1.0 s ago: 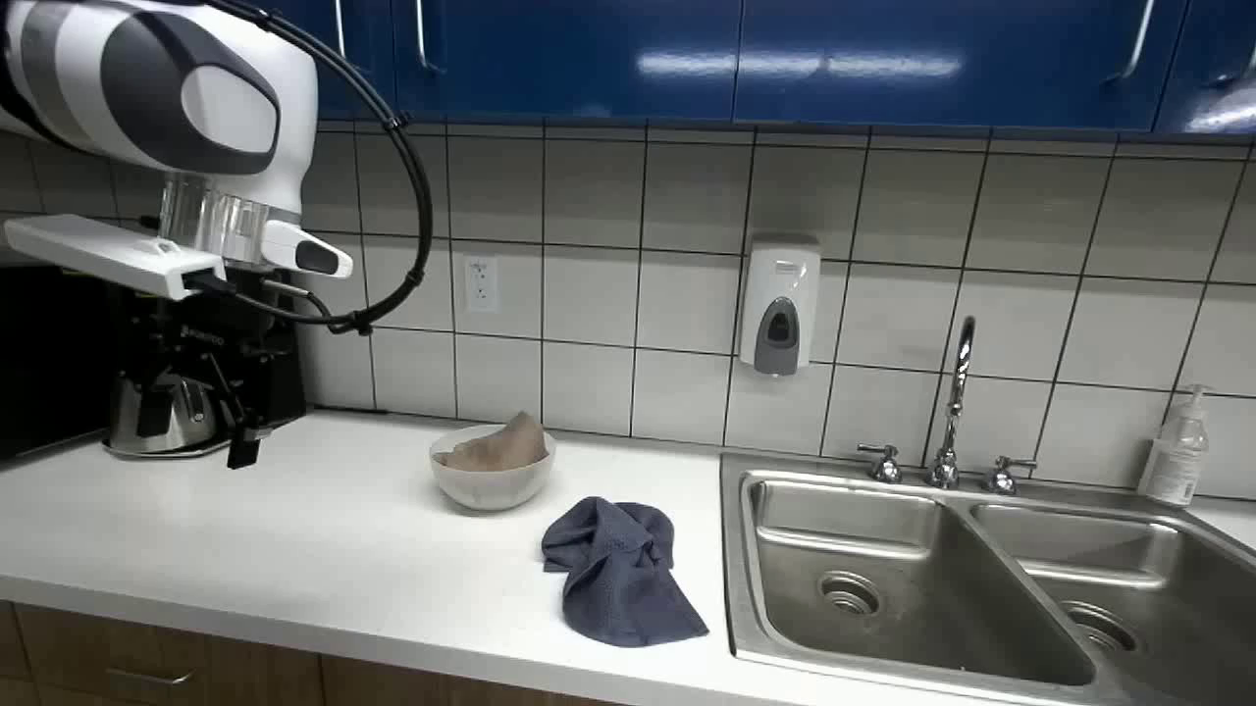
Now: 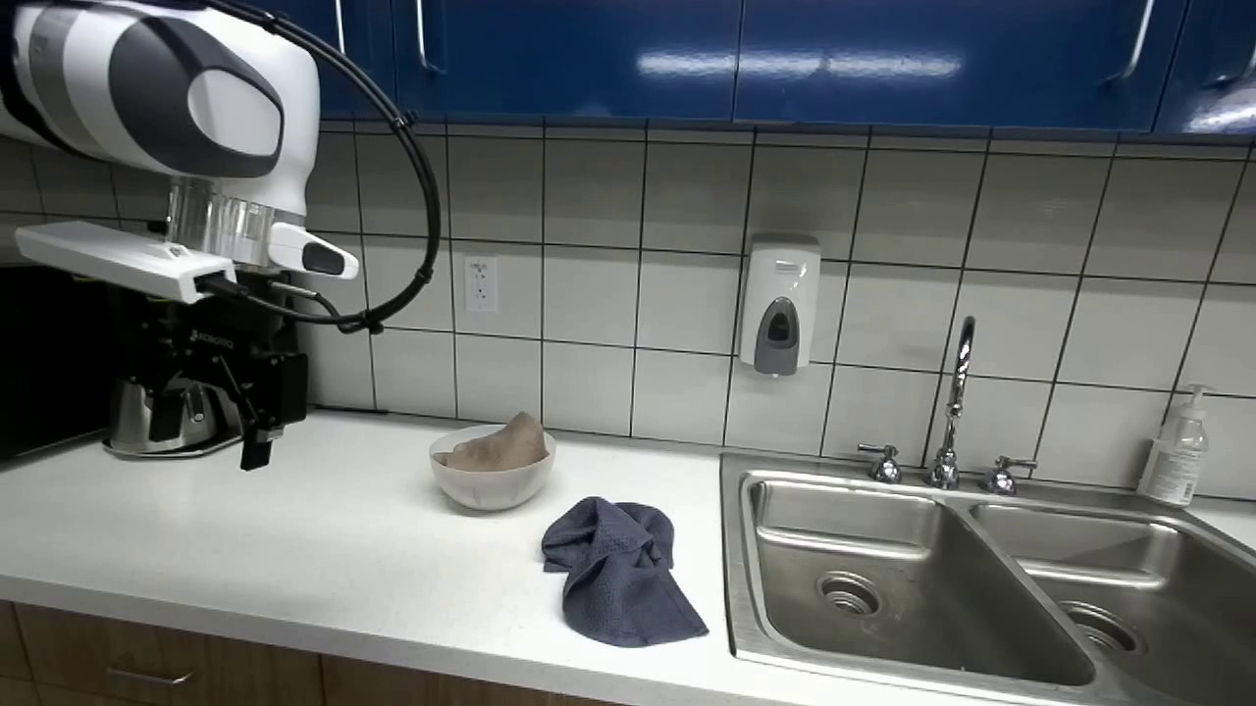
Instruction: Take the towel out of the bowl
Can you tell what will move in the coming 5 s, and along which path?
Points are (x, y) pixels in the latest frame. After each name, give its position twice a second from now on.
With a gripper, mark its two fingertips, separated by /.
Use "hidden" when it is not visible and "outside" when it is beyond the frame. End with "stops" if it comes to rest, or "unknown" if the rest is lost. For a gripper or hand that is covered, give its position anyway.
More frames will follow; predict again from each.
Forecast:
gripper: (257, 464)/(169, 440) (367, 469)/(282, 463) (450, 460)/(376, 461) (489, 443)/(424, 445) (517, 438)/(457, 441) (535, 441)/(479, 446) (539, 446)/(484, 451) (533, 454)/(480, 457) (526, 463)/(497, 465) (515, 464)/(512, 464) (505, 446)/(502, 446)

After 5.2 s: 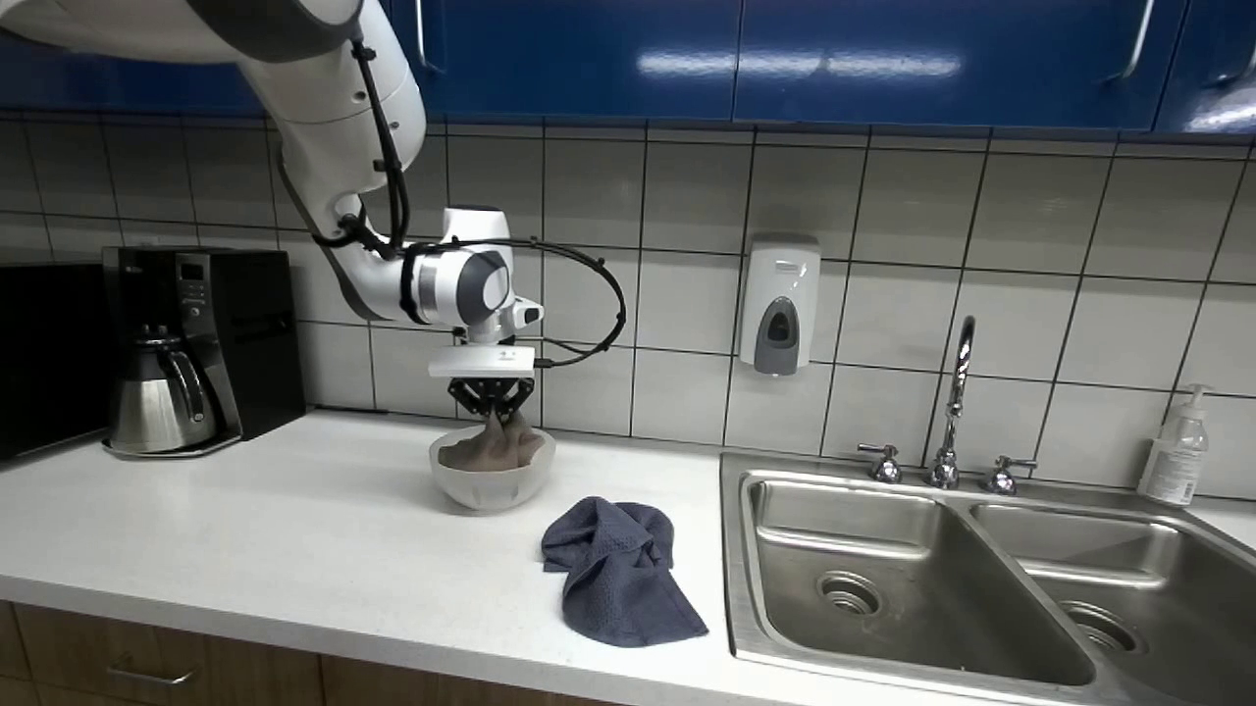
brown towel: (493, 455) (480, 435) (453, 413) (414, 397) (371, 404) (335, 446) (303, 506) (301, 536) (306, 549) stops
gripper: (499, 432)/(495, 432) (485, 404)/(481, 405) (462, 378)/(458, 378) (417, 350)/(413, 350) (374, 341)/(370, 342) (342, 392)/(337, 392) (309, 450)/(303, 451) (304, 492)/(295, 493) (327, 490)/(272, 498) (341, 476)/(260, 489) (344, 438)/(264, 451)

